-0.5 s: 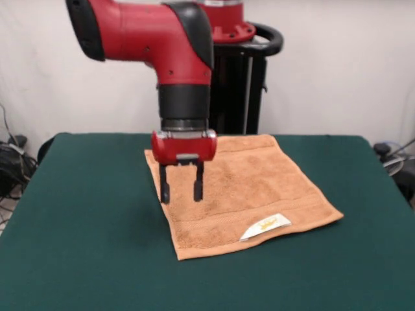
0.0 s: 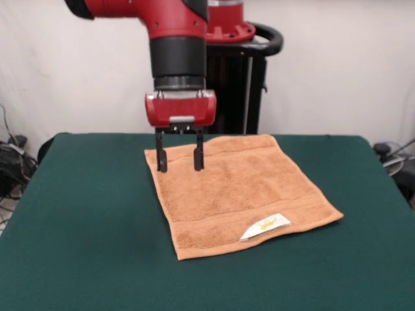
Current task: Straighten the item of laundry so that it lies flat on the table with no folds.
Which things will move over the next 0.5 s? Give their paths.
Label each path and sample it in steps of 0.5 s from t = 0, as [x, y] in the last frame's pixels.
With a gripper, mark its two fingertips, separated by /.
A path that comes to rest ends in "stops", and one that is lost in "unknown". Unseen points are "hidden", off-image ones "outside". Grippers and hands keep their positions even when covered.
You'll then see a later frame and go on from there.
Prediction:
gripper: [199, 166]/[174, 168] [198, 142]/[170, 143]

